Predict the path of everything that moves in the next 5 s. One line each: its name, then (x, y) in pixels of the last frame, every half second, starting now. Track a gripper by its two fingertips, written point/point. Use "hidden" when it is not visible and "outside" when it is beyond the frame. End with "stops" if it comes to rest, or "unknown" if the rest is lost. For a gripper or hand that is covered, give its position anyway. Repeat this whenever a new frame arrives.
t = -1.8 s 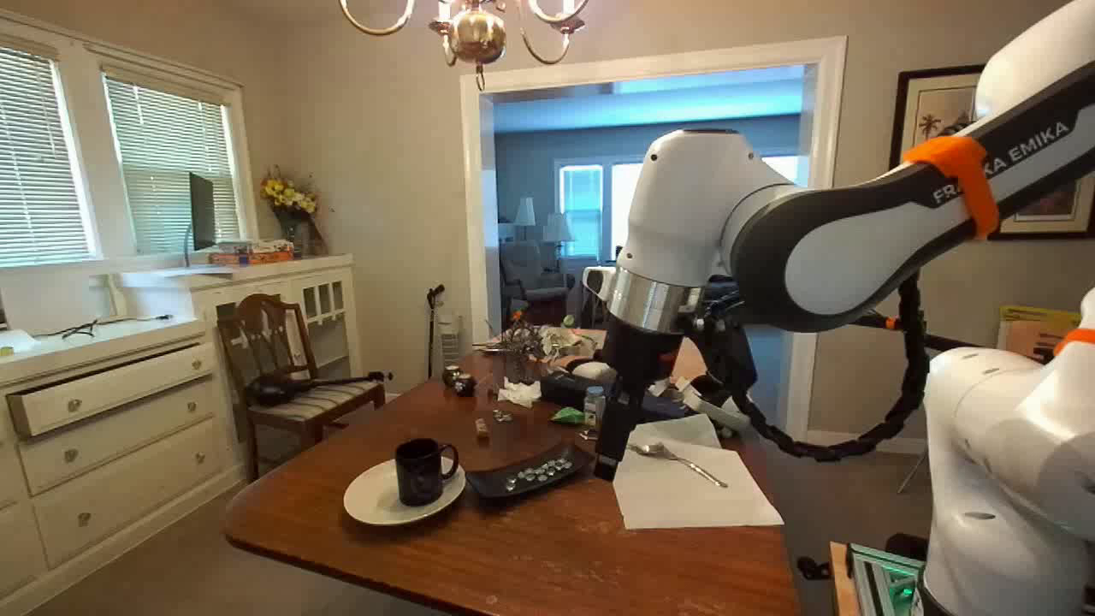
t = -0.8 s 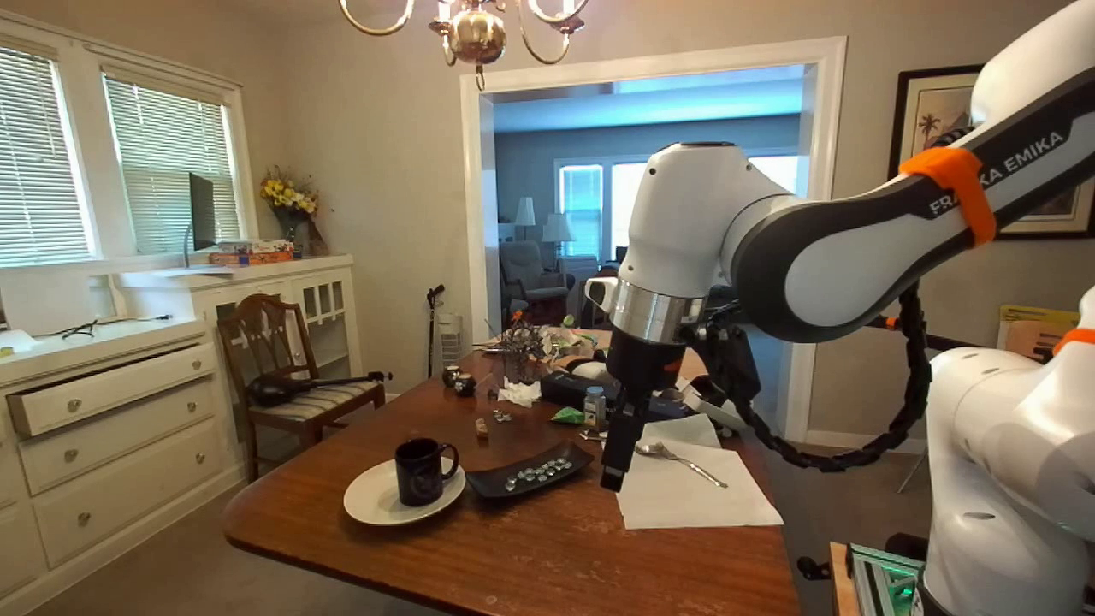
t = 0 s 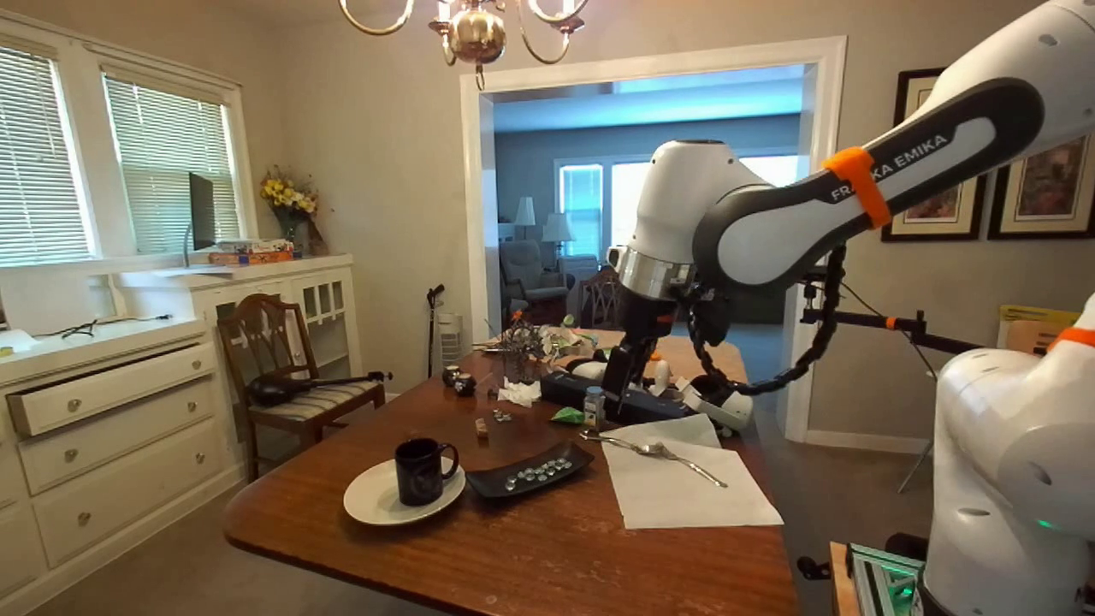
gripper: (630, 384)/(611, 413) (636, 376)/(615, 401) (636, 376)/(615, 401) (637, 375)/(615, 399) (655, 341)/(637, 359) (663, 321)/(653, 335) (632, 338)/(614, 345) (626, 346)/(607, 352) (628, 365)/(605, 373) (620, 377)/(598, 388) (615, 388)/(589, 398)

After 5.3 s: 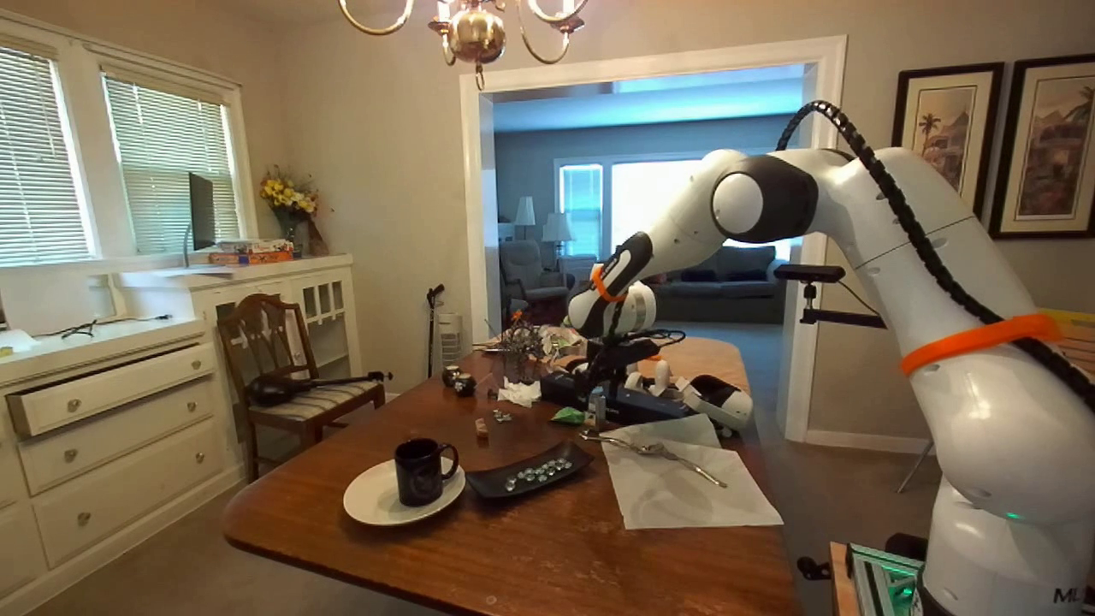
gripper: (611, 398)/(586, 409) (611, 402)/(585, 413) (609, 420)/(584, 432) (612, 431)/(589, 446) (612, 416)/(593, 432) (601, 415)/(586, 432) (590, 428)/(577, 445) (589, 431)/(577, 449) (608, 432)/(591, 445) (607, 430)/(591, 442) (592, 432)/(578, 448)

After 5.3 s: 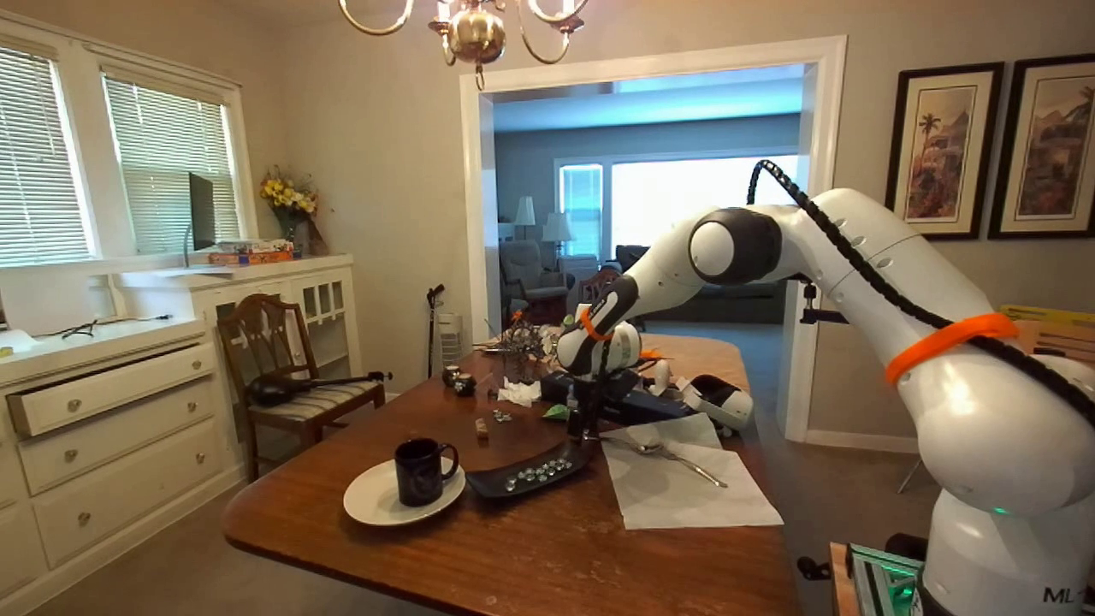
gripper: (592, 433)/(578, 448) (597, 432)/(583, 446) (594, 435)/(587, 442) (592, 437)/(588, 441) (599, 435)/(593, 439) (601, 429)/(595, 432) (600, 417)/(586, 431) (603, 430)/(586, 448) stops

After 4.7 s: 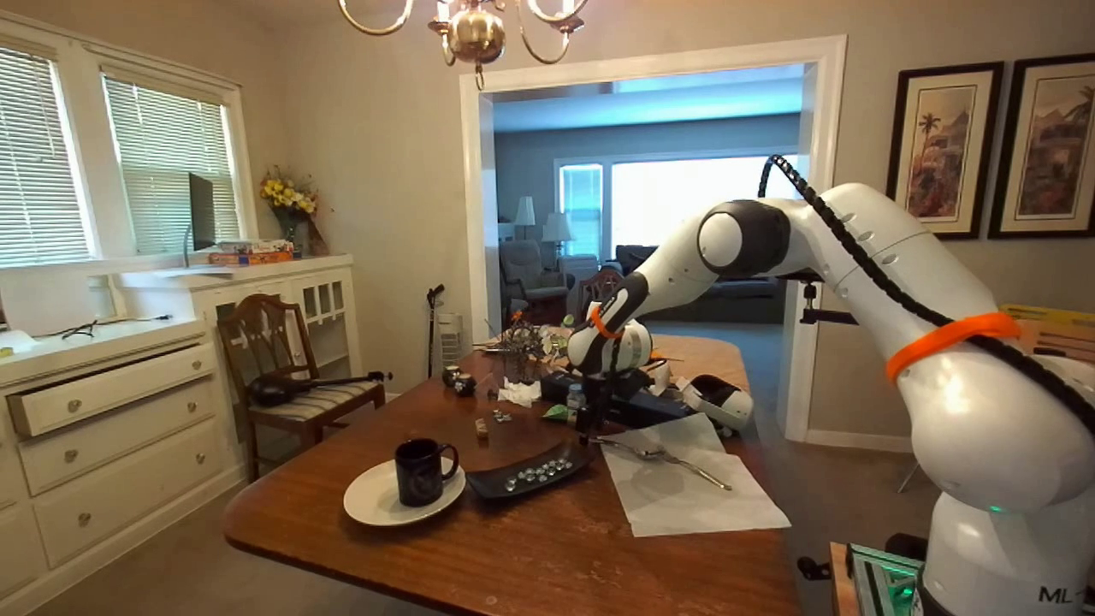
metal spoon: (630, 448) (630, 448) (628, 446) (630, 451) (631, 456) (620, 452) (613, 451) (608, 455) (603, 460) (588, 457) (570, 447)
gripper: (598, 429)/(585, 444) (593, 433)/(585, 442) (588, 434)/(585, 438) (593, 441)/(590, 443) (595, 434)/(591, 435) (592, 415)/(587, 416) (597, 409)/(591, 409) (591, 427)/(585, 427) (597, 431)/(591, 430) (596, 410)/(590, 407) (584, 404)/(579, 400)

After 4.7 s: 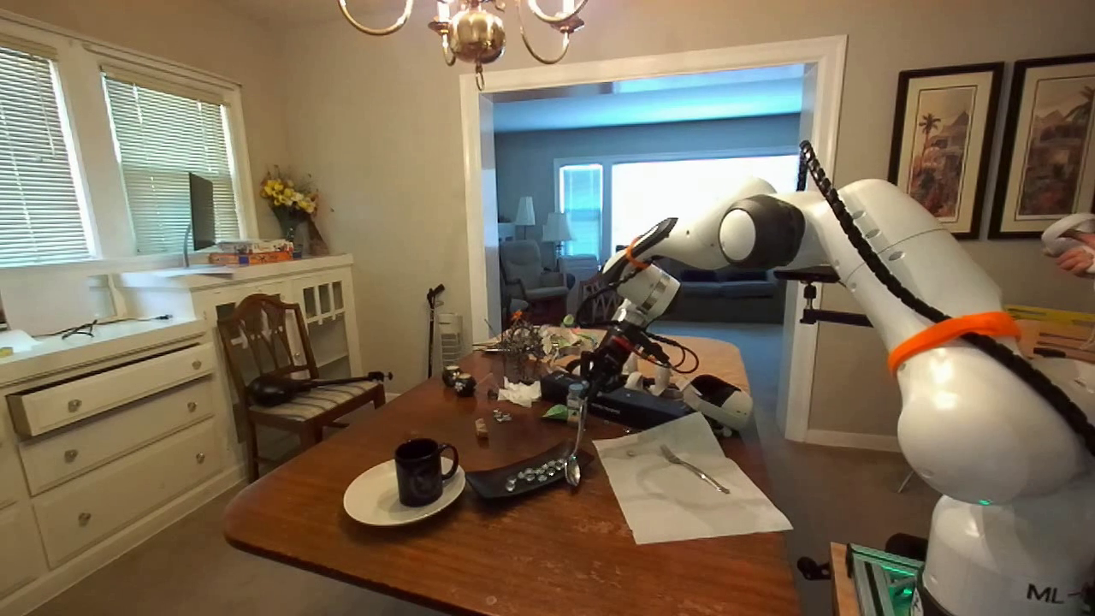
metal spoon: (575, 452) (565, 444) (561, 443) (552, 443) (541, 441) stops
gripper: (589, 405)/(584, 401) (582, 406)/(577, 402) (581, 413)/(576, 408) (588, 418)/(572, 403) (602, 417)/(574, 401) (577, 422)/(548, 417) (556, 430)/(528, 424) (547, 438)/(528, 434) (546, 445)/(534, 441) (549, 449)/(530, 443) (539, 448)/(537, 447)

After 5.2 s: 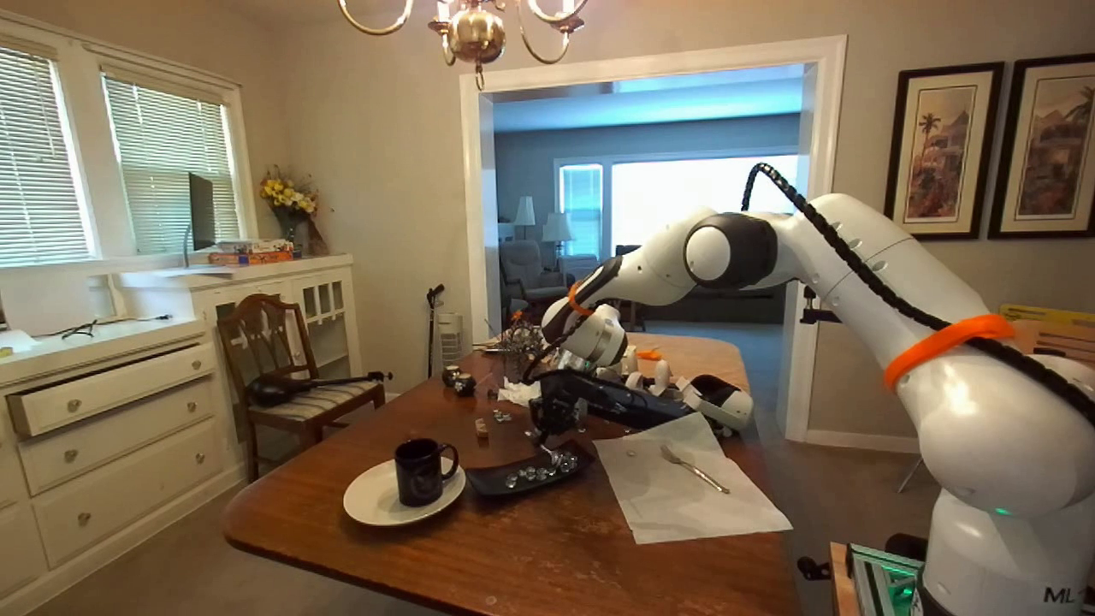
metal spoon: (546, 448) (541, 436) (532, 421) (531, 427) (541, 447) (550, 445) (557, 440) (564, 435) (571, 429) stops
gripper: (539, 447)/(537, 447) (532, 431)/(530, 431) (524, 416)/(522, 415) (521, 414)/(519, 413) (528, 436)/(527, 436) (536, 433)/(535, 433) (542, 415)/(541, 415) (549, 409)/(547, 409) (551, 407)/(549, 407) (558, 412)/(557, 412) (560, 408)/(558, 408)

